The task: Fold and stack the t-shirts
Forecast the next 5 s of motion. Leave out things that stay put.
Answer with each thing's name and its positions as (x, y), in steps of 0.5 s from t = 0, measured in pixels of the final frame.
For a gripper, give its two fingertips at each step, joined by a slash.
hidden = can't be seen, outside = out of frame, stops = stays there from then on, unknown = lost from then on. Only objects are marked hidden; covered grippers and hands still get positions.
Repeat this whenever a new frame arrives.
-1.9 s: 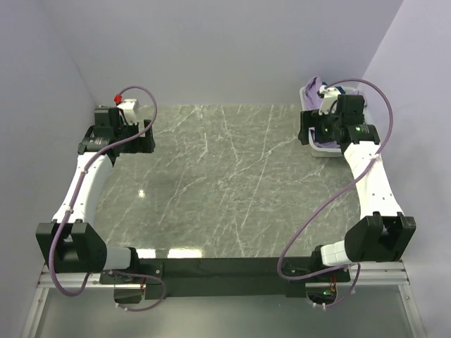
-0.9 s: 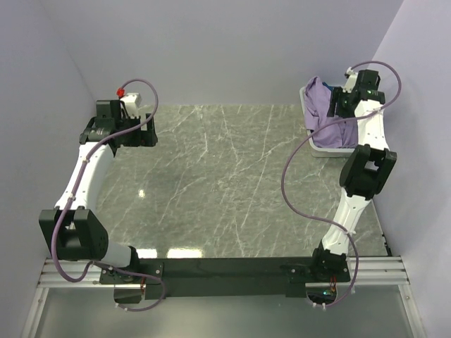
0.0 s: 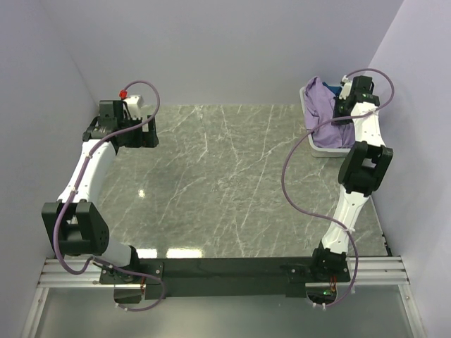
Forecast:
purple t-shirt: (333, 118) (336, 113) (313, 112) (257, 129) (240, 170) (249, 194) (241, 195) (218, 184) stops
robot's left gripper: (135, 141)/(158, 141) (135, 133)/(158, 132) (130, 121)/(152, 117) (126, 111)/(147, 109) (143, 142)/(161, 147) (190, 178)/(197, 191) (161, 175)/(161, 175) (145, 165)/(146, 165) (136, 156)/(147, 163) (145, 170)/(155, 177) (151, 180)/(160, 189)
robot's right gripper: (332, 122)/(333, 123) (339, 92)/(339, 92) (295, 51)/(295, 51) (275, 9)/(275, 9) (286, 131)/(286, 131) (309, 166)/(309, 166) (307, 165)/(307, 165) (266, 142)/(267, 142) (276, 144)/(290, 138) (275, 152)/(284, 148) (272, 156)/(279, 152)

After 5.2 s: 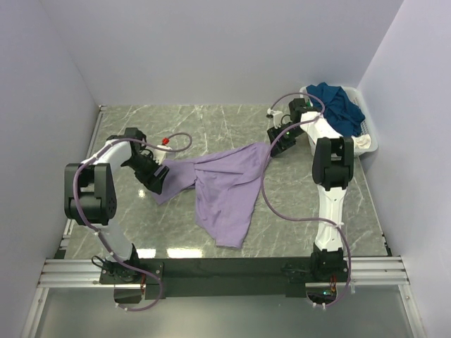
purple t-shirt: (217, 185) (217, 185) (220, 184) (218, 154) (210, 80) (215, 102) (218, 95) (200, 86) (211, 105) (209, 97) (200, 101)
robot's left gripper: (152, 184)/(161, 193) (153, 188)/(162, 199) (158, 192)/(158, 192) (116, 112)/(116, 112) (64, 46)/(64, 46) (56, 47)/(56, 47) (44, 35)/(44, 35) (3, 20)/(3, 20) outside (63, 30)/(63, 30) outside
robot's right gripper: (271, 156)/(278, 152) (273, 156)/(273, 156) (280, 147)/(280, 147) (302, 110)/(302, 110) (354, 27)/(354, 27) (349, 34)/(349, 34) (352, 17)/(352, 17) (380, 7)/(380, 7) outside (319, 18)/(319, 18) outside

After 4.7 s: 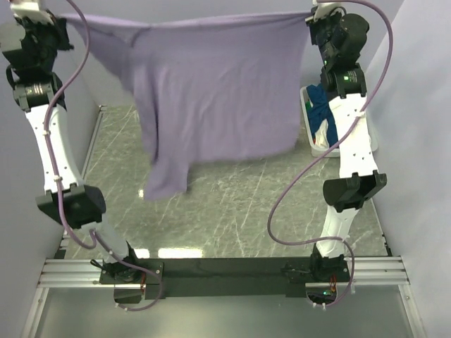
purple t-shirt: (206, 90) (196, 106) (188, 119) (184, 124) (198, 149) (206, 160) stops
robot's left gripper: (57, 15)/(57, 15) (58, 29)/(58, 29) (106, 121)/(106, 121) (94, 133)/(94, 133) (120, 203)/(123, 209) (117, 175)/(127, 179) (129, 170)/(138, 170) (136, 168)/(136, 168) (115, 173)/(129, 174) (158, 199)/(163, 214) (163, 216)/(163, 216)
robot's right gripper: (318, 9)/(318, 9) (312, 10)/(312, 10) (284, 97)/(284, 97) (292, 110)/(292, 110) (300, 178)/(300, 178) (294, 167)/(300, 155) (283, 166)/(287, 162) (284, 169)/(286, 167) (280, 178)/(286, 172) (280, 169)/(286, 163) (284, 170)/(289, 166)

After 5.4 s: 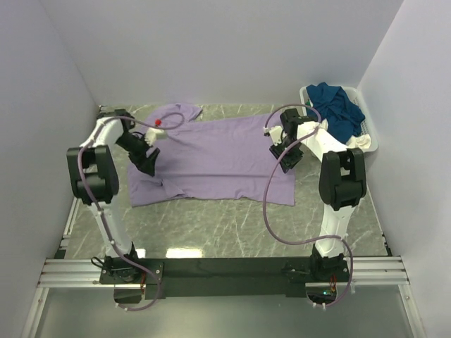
purple t-shirt: (206, 158) (206, 158) (206, 158) (206, 158) (206, 158) (206, 161) (206, 165) (205, 168) (204, 173) (204, 177) (203, 183)
robot's left gripper: (147, 165)/(154, 175) (157, 178)/(160, 187) (166, 191)/(169, 200) (166, 190)/(168, 196) (168, 191)/(168, 191) (181, 218)/(179, 230) (158, 199)/(161, 208) (151, 199)/(154, 204) (144, 192)/(149, 200) (145, 184)/(150, 188) (138, 197)/(146, 204)
robot's right gripper: (284, 172)/(290, 168) (283, 181)/(287, 178) (284, 185)/(288, 182) (285, 185)/(288, 182) (285, 185)/(289, 182) (288, 184)/(291, 182) (288, 188)/(291, 186) (291, 200)/(294, 198) (289, 184)/(293, 180) (281, 188)/(284, 186) (285, 192)/(289, 188)

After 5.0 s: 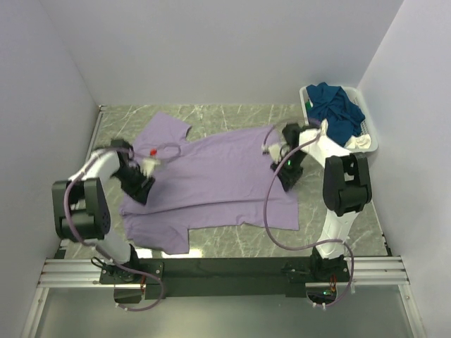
robot's left gripper: (138, 197)/(146, 203) (146, 120)/(153, 121) (156, 129)/(162, 130) (145, 129)/(151, 129) (137, 128)/(150, 129) (140, 122)/(154, 125) (140, 127)/(155, 129) (139, 112)/(153, 114) (142, 116)/(155, 118) (140, 113)/(154, 116) (141, 118)/(154, 121)
robot's right gripper: (285, 191)/(289, 188) (272, 133)/(276, 132) (266, 135)/(269, 134) (274, 140)/(274, 140) (282, 142)/(282, 142) (262, 134)/(264, 132) (262, 148)/(263, 148) (273, 153)/(278, 147) (276, 130)/(284, 123) (274, 132)/(280, 126) (275, 137)/(278, 133)

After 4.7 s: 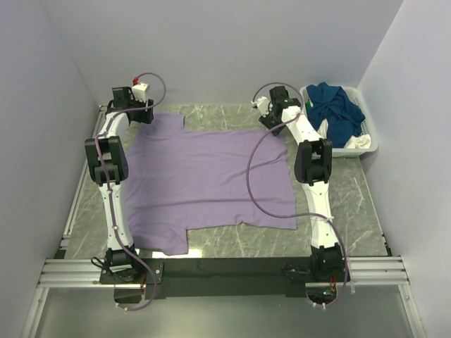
robot's left gripper: (140, 114)/(153, 117) (141, 118)/(154, 122) (141, 112)/(153, 114) (143, 112)/(155, 114) (150, 114)/(152, 115) (151, 117)/(151, 117) (145, 118)/(155, 119) (144, 116)/(158, 119) (149, 123)/(150, 123) (144, 103)/(144, 103) (144, 99)/(144, 99)
robot's right gripper: (273, 135)/(278, 129) (276, 139)/(281, 134) (279, 138)/(279, 138) (279, 138)/(279, 138) (280, 139)/(280, 139) (281, 140)/(281, 140) (281, 140)/(281, 140) (281, 141)/(281, 141) (281, 141)/(281, 141) (281, 130)/(281, 130) (283, 122)/(283, 122)

